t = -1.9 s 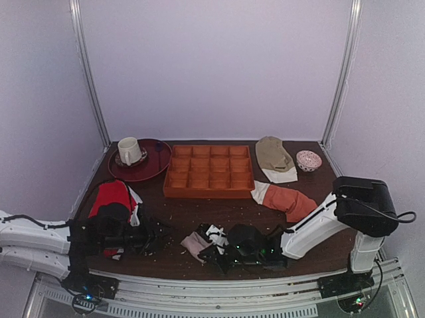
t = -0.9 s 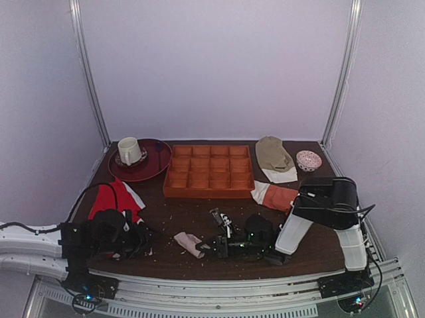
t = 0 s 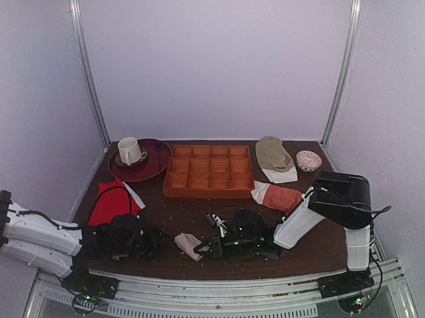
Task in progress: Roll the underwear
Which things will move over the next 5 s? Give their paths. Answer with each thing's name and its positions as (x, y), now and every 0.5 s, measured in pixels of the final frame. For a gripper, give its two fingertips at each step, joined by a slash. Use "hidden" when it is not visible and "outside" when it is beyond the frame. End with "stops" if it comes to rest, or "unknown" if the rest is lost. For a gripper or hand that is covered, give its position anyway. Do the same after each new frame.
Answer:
left gripper: (165, 244)/(171, 237) (181, 243)/(186, 238) (184, 246)/(188, 241) (185, 248)/(190, 243) (186, 248)/(191, 243) (186, 248)/(191, 243) (186, 248)/(191, 243) (186, 248)/(191, 243) (185, 248)/(190, 242) (181, 247)/(187, 236) (167, 241)/(174, 229)
right gripper: (196, 253)/(193, 249) (196, 253)/(193, 249) (196, 253)/(193, 249) (201, 257)/(199, 253) (201, 258)/(198, 253) (194, 258)/(187, 251) (189, 264)/(184, 253) (187, 264)/(185, 253) (189, 263)/(191, 252) (194, 260)/(194, 251) (197, 254)/(194, 249)

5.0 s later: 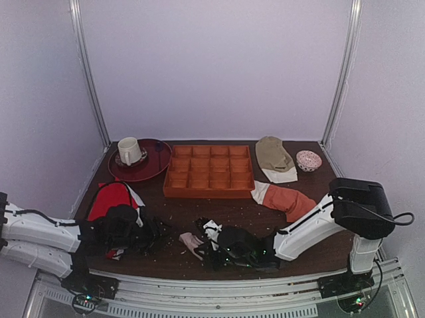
pale pink underwear: (193, 245) (195, 244) (199, 243) stops
left gripper: (167, 241)/(174, 229) (166, 239)/(175, 228) (171, 242)/(179, 234) (174, 244)/(182, 233) (184, 249)/(188, 234) (197, 247)/(205, 236) (200, 247)/(209, 236) (201, 246)/(208, 240) (200, 246)/(207, 239) stops
right gripper: (197, 254)/(194, 249) (200, 252)/(197, 247) (204, 251)/(201, 246) (207, 250)/(203, 245) (207, 250)/(204, 244) (206, 250)/(203, 244) (206, 250)/(202, 245) (205, 251)/(202, 245) (205, 252)/(202, 246) (205, 259)/(199, 251) (209, 263)/(204, 256)

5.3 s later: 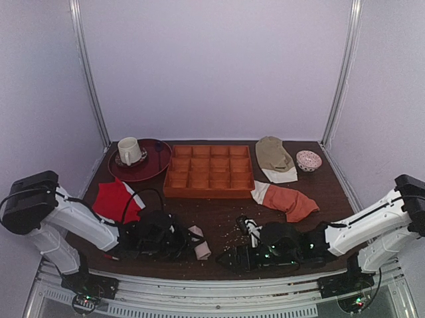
pale pink underwear: (200, 242) (189, 198) (188, 171) (201, 172) (204, 173) (200, 177) (198, 179) stops
left gripper: (199, 244)/(205, 239) (190, 199)/(195, 195) (190, 172)/(195, 169) (202, 172)/(207, 169) (204, 173)/(209, 171) (200, 179)/(206, 177) (197, 183)/(203, 181) (197, 185)/(204, 184) (197, 186)/(206, 184) (193, 178)/(205, 174) (188, 170)/(203, 164)
right gripper: (218, 262)/(216, 258) (242, 246)/(241, 242) (262, 236)/(260, 232) (270, 234)/(268, 230) (271, 233)/(270, 229) (272, 232)/(270, 229) (270, 231)/(268, 228) (272, 230)/(270, 227) stops

